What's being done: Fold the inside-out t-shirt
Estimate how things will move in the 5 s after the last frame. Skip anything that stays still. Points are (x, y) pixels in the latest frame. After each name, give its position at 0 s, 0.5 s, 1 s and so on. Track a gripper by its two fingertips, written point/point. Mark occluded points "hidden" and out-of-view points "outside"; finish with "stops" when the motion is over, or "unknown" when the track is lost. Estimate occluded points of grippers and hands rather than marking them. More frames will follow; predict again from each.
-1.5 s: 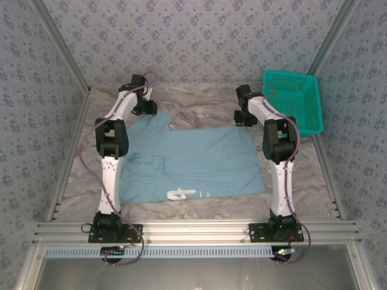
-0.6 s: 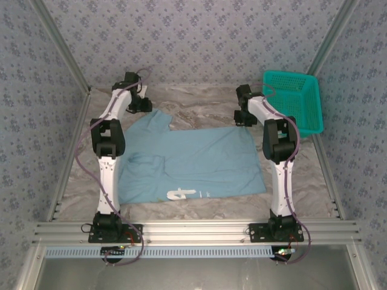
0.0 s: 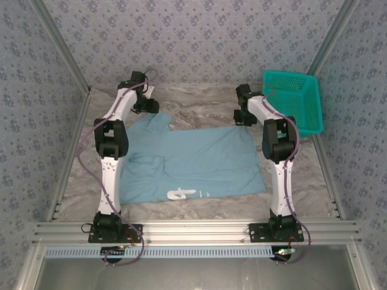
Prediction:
light blue t-shirt: (187, 161) (187, 161) (187, 161) (187, 160) (187, 159) (187, 158) (186, 156) (187, 163) (187, 167) stops
robot's left gripper: (146, 111)/(155, 112) (147, 114)/(156, 114) (149, 112)/(151, 112) (140, 109)/(143, 109) (143, 108)/(144, 108) (144, 101)/(144, 101) (140, 96)/(140, 96) (140, 122)/(140, 122) (134, 137)/(134, 137) (127, 142)/(127, 142) (128, 137)/(128, 137)
robot's right gripper: (241, 125)/(245, 125) (241, 125)/(245, 125) (242, 125)/(244, 125) (243, 124)/(244, 124) (243, 124)/(244, 124) (244, 122)/(244, 122) (247, 118)/(247, 118) (250, 130)/(250, 130) (252, 142)/(252, 142) (259, 143)/(259, 143) (259, 144)/(260, 144)

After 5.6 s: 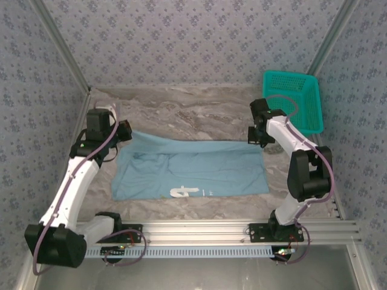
robot's left gripper: (128, 126)/(128, 126) (135, 159)/(135, 159) (137, 175)/(137, 175) (135, 174)/(135, 174) (135, 171)/(135, 171) (133, 168)/(133, 168) (130, 168)/(130, 168) (129, 177)/(133, 175) (142, 165)/(150, 161) (154, 152)/(164, 151) (157, 155)/(162, 155)
robot's right gripper: (259, 142)/(259, 142) (258, 157)/(259, 157) (260, 160)/(265, 161) (212, 152)/(223, 148) (186, 160)/(194, 153) (190, 170)/(193, 167) (198, 167)/(202, 164) (198, 161)/(203, 159) (195, 158)/(201, 156) (200, 157)/(206, 155) (201, 157)/(207, 155)

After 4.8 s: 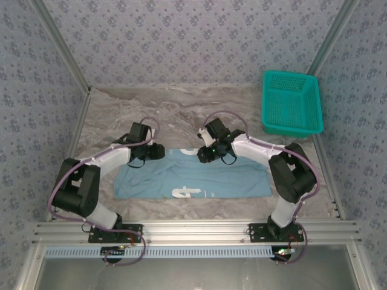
robot's left gripper: (156, 153)/(163, 153) (159, 156)/(160, 156) (164, 168)/(164, 168) (165, 184)/(170, 184) (138, 176)/(148, 172) (129, 188)/(138, 184) (133, 184)/(137, 183) (134, 182)/(134, 182) (132, 182)/(132, 182) (127, 190)/(134, 185) (134, 172)/(144, 167)
robot's right gripper: (201, 158)/(206, 155) (201, 157)/(206, 155) (204, 155)/(209, 153) (205, 156)/(211, 154) (172, 172)/(180, 168) (160, 185)/(168, 180) (163, 187)/(167, 184) (168, 186)/(168, 186) (168, 184)/(168, 184) (168, 190)/(173, 186) (184, 170)/(192, 166)

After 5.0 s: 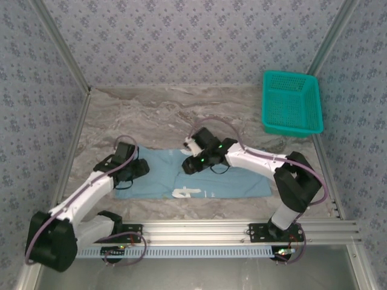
light blue t-shirt: (191, 173) (191, 173) (201, 164) stops
robot's left gripper: (134, 172)/(144, 167) (147, 168)/(157, 165) (155, 162)/(165, 161) (156, 158)/(166, 157) (156, 158)/(166, 157) (155, 159)/(165, 158) (155, 159)/(165, 158) (154, 157)/(164, 156) (154, 157)/(164, 156) (152, 156)/(162, 155) (125, 161)/(138, 153)
robot's right gripper: (185, 170)/(192, 166) (216, 158)/(225, 158) (226, 148)/(234, 149) (241, 145)/(251, 146) (246, 151)/(255, 152) (248, 147)/(257, 148) (253, 146)/(261, 148) (255, 141)/(264, 142) (252, 150)/(261, 149) (254, 155)/(263, 155) (205, 148)/(216, 145)

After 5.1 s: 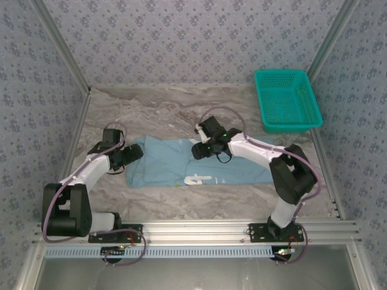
light blue t-shirt: (203, 162) (203, 162) (204, 162) (204, 162) (205, 162) (205, 162) (202, 162) (186, 161) (192, 161) (215, 160) (219, 161)
robot's left gripper: (123, 162)/(139, 153) (128, 163)/(145, 155) (141, 160)/(152, 157) (149, 158)/(154, 157) (145, 158)/(151, 157) (142, 159)/(153, 156) (151, 158)/(151, 158) (127, 156)/(127, 156) (153, 150)/(153, 150) (208, 143)/(209, 142) (219, 144)/(219, 144)
robot's right gripper: (196, 153)/(207, 149) (183, 161)/(192, 158) (182, 162)/(191, 159) (182, 161)/(191, 159) (182, 162)/(191, 159) (182, 162)/(191, 159) (182, 162)/(191, 159) (188, 154)/(197, 151) (210, 144)/(220, 142) (240, 144)/(251, 145) (242, 149)/(253, 150)

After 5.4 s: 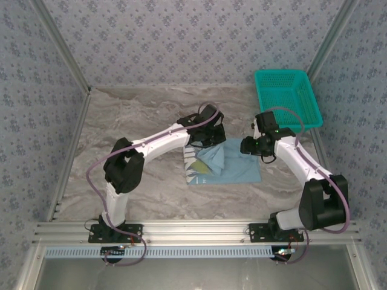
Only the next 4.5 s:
robot's left gripper: (223, 140)/(223, 140) (228, 139)/(229, 139) (233, 146)/(233, 146) (243, 146)/(251, 144) (243, 143)/(256, 142) (212, 143)/(226, 142) (193, 143)/(205, 139) (193, 147)/(205, 143) stops
robot's right gripper: (244, 149)/(255, 151) (246, 151)/(257, 152) (249, 151)/(260, 153) (258, 147)/(269, 150) (262, 145)/(274, 148) (239, 149)/(253, 150) (212, 156)/(225, 151) (245, 158)/(258, 156) (242, 157)/(258, 158) (255, 164)/(257, 165)

